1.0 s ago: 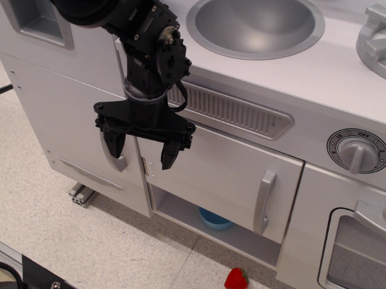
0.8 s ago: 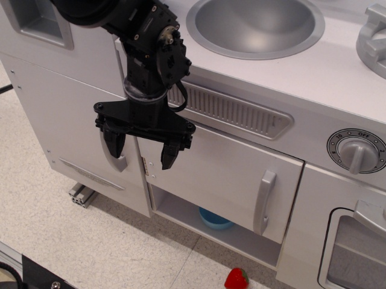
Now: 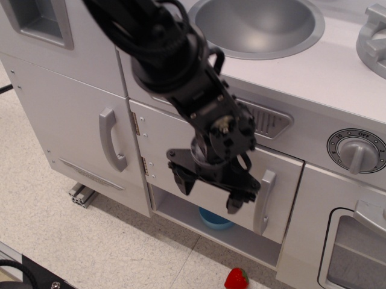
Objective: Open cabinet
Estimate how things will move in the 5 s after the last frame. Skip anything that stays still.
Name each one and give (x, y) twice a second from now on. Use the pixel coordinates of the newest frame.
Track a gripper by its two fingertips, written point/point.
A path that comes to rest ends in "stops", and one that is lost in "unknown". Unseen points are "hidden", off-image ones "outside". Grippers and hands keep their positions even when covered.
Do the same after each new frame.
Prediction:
white cabinet door with gray handle: (213, 173) (213, 173) (213, 173) (209, 177) (192, 196) (195, 194) (195, 193) (192, 195) (176, 206) (116, 215) (99, 215)
black robot gripper: (186, 195)/(231, 214) (226, 202)/(262, 219) (248, 200)/(269, 210) (244, 208)/(259, 215) (204, 239)/(221, 246) (174, 178)/(215, 197) (218, 160)/(265, 179) (231, 176)/(275, 196) (199, 203)/(242, 224) (145, 189)/(185, 205) (127, 182)/(165, 200)

